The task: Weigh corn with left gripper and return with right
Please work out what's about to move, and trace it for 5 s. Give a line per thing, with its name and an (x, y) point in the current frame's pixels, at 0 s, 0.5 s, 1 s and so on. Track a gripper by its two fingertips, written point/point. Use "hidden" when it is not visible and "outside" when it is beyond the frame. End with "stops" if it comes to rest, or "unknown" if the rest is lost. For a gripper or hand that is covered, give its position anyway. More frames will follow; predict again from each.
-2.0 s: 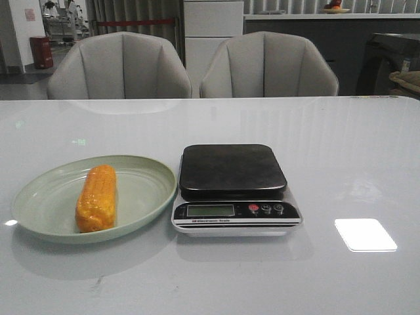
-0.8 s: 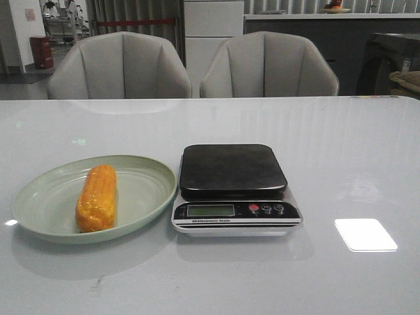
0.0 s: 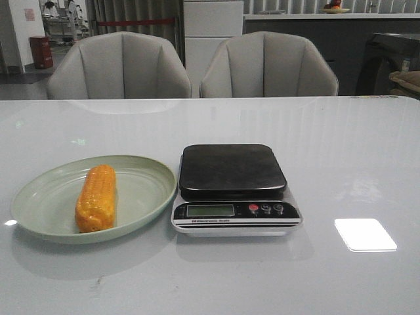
orange corn cob: (96, 198) (96, 198) (96, 198) (96, 198) (96, 198) (105, 184) (125, 159) (200, 150) (228, 162) (232, 165) (232, 165)
robot's left gripper: outside outside outside outside/(9, 101) (66, 176)/(109, 175) (89, 209)/(127, 208) (130, 168)/(151, 167) (210, 150)/(232, 146) (223, 169)/(264, 162) (181, 119)/(225, 115) (77, 71)/(125, 61)

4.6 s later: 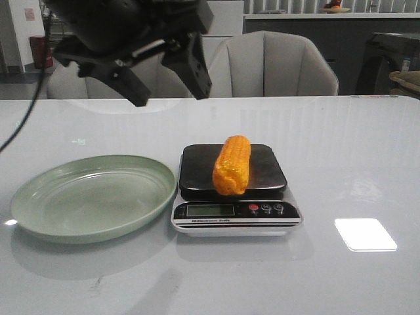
orange corn cob: (232, 165) (232, 165) (232, 165) (232, 165) (232, 165) (232, 165) (232, 165) (232, 165) (232, 165) (231, 165) (186, 174)
robot's left gripper: (162, 105)/(207, 100) (49, 62)/(97, 51) outside outside stops
robot's right gripper: outside outside outside outside outside outside (418, 107)/outside (236, 66)/(296, 81) (210, 137)/(265, 142) (217, 188)/(257, 190) (155, 158)/(192, 165)

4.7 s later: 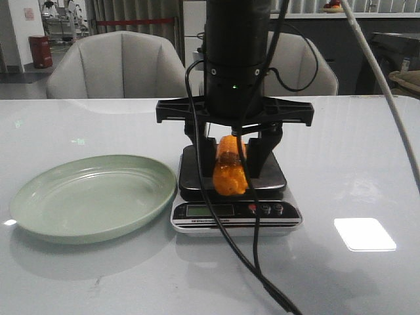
orange corn cob: (230, 165) (155, 180) (80, 196) (61, 199) (60, 199) (61, 199) stops
robot's right gripper: (210, 186)/(247, 189) (103, 165)/(141, 176) (55, 200)/(105, 213) (95, 129)/(147, 141) (220, 75)/(270, 80) (358, 76)/(416, 84) outside outside stops

